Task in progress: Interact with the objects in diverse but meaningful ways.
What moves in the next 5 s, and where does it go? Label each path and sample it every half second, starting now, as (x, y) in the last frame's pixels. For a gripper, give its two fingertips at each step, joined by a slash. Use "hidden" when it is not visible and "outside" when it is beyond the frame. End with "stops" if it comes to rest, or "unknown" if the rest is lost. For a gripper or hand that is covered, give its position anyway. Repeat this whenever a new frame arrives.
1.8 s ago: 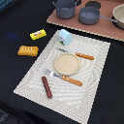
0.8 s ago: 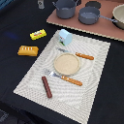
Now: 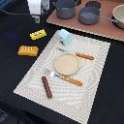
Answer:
yellow butter box: (38, 35) (38, 35) (38, 35) (38, 35) (38, 35) (38, 35) (38, 33) (37, 28) (35, 30) (33, 32) (31, 34)
gripper: (38, 18)/(40, 9) (39, 26)/(37, 17) (40, 31)/(37, 22) (40, 35)/(37, 26) (41, 37)/(36, 29) (40, 36)/(37, 31) (40, 34)/(38, 31) (38, 27)/(37, 24) (36, 29)/(35, 26) (33, 33)/(32, 29) (31, 34)/(31, 30)

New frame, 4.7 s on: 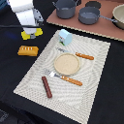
yellow butter box: (32, 34) (31, 34) (30, 41) (29, 48) (30, 59) (26, 73) (28, 78) (29, 79) stops
gripper: (32, 34)/(31, 30) (30, 34)/(32, 30) (28, 40)/(30, 35) (26, 48)/(29, 42) (27, 60)/(31, 54) (23, 76)/(27, 70) (25, 79)/(28, 72) (27, 80)/(31, 74) (25, 83)/(31, 71) (22, 74)/(30, 60) (24, 55)/(30, 42)

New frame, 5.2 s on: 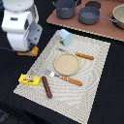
golden bread loaf: (28, 51) (28, 51) (28, 51) (28, 51) (28, 51) (28, 51) (28, 51) (36, 42) (45, 36) (53, 41) (61, 47)
gripper: (30, 50)/(35, 37) (35, 48)/(38, 36) (32, 50)/(35, 37) (28, 52)/(31, 40) (28, 55)/(31, 43) (28, 55)/(31, 45) (28, 54)/(31, 47) (34, 45)/(38, 38) (42, 38)/(47, 32) (50, 44)/(56, 37) (58, 49)/(63, 42)

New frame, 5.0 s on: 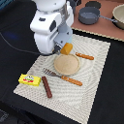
golden bread loaf: (61, 47) (67, 55) (69, 60) (67, 63) stops
gripper: (58, 49)/(63, 42) (65, 58)/(70, 50) (66, 63)/(71, 55) (66, 65)/(72, 58) (69, 63)/(79, 50) (58, 60)/(71, 47) (43, 72)/(59, 58) (38, 80)/(54, 67) (37, 86)/(53, 74) (36, 90)/(51, 78) (36, 91)/(51, 79)

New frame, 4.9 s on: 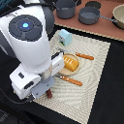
brown sausage: (47, 87) (45, 89) (51, 90) (66, 77) (81, 63) (91, 50) (95, 41) (94, 38) (89, 38) (84, 42) (85, 43)
gripper: (36, 90)/(51, 79) (40, 88)/(47, 82) (47, 89)/(50, 86) (63, 78)/(66, 75) (78, 62)/(81, 60) (87, 49)/(90, 46) (92, 39)/(94, 37) (92, 36)/(94, 34) (86, 37)/(88, 35) (82, 41)/(83, 39) (84, 36)/(89, 29)

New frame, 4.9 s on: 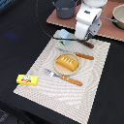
gripper: (85, 36)/(88, 31) (77, 32)/(84, 23) (67, 25)/(75, 16) (60, 17)/(76, 14) (58, 16)/(75, 19) (58, 22)/(75, 24) (59, 23)/(73, 29) (59, 25)/(73, 30) (59, 29)/(72, 35) (59, 32)/(72, 37) (61, 33)/(70, 36)

